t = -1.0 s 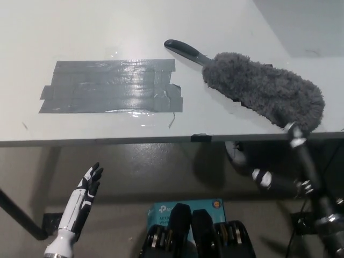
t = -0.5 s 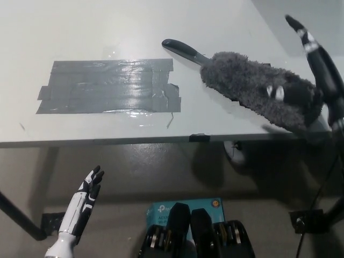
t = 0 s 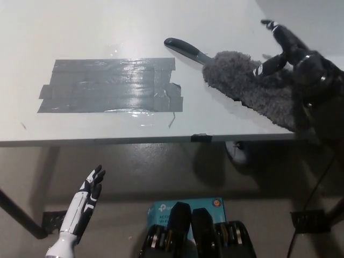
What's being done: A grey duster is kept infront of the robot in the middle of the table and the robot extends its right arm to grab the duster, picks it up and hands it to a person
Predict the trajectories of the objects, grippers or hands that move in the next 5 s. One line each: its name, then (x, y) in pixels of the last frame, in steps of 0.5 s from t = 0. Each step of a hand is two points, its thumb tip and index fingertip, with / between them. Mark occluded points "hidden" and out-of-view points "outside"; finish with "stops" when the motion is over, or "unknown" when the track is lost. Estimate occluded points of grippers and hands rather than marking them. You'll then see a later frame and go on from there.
grey fluffy duster: (252, 85) (252, 85) (251, 85) (250, 85) (254, 81) (261, 77) (261, 69) (257, 75) (246, 105) (238, 110) (235, 98)
left robot hand: (101, 184)/(105, 171) (104, 181)/(108, 167) (104, 180)/(109, 166) (105, 177)/(110, 163) (105, 173)/(110, 160) stops
right robot hand: (250, 77)/(262, 21) (236, 97)/(243, 49) (236, 105)/(253, 68) (235, 104)/(252, 68) (244, 90)/(257, 67) (249, 76)/(259, 62) (252, 60)/(263, 53) (252, 62)/(265, 61) (243, 91)/(257, 91) (236, 94)/(249, 94) (236, 80)/(248, 81)
human hand: outside outside outside outside outside outside outside outside (234, 22)/(215, 38) (223, 41)/(206, 52) (222, 28)/(205, 37)

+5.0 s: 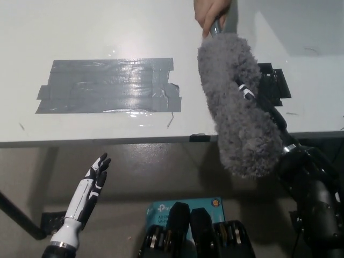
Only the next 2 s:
grey fluffy duster: (235, 98) (180, 19) hidden hidden hidden
left robot hand: (106, 171)/(111, 159) (106, 165)/(111, 152) (106, 165)/(111, 152) (106, 172)/(111, 158) (106, 177)/(110, 163)
right robot hand: (236, 80)/(248, 81) (234, 66)/(212, 37) (248, 98)/(230, 74) (235, 158)/(236, 127) (227, 192)/(240, 156)

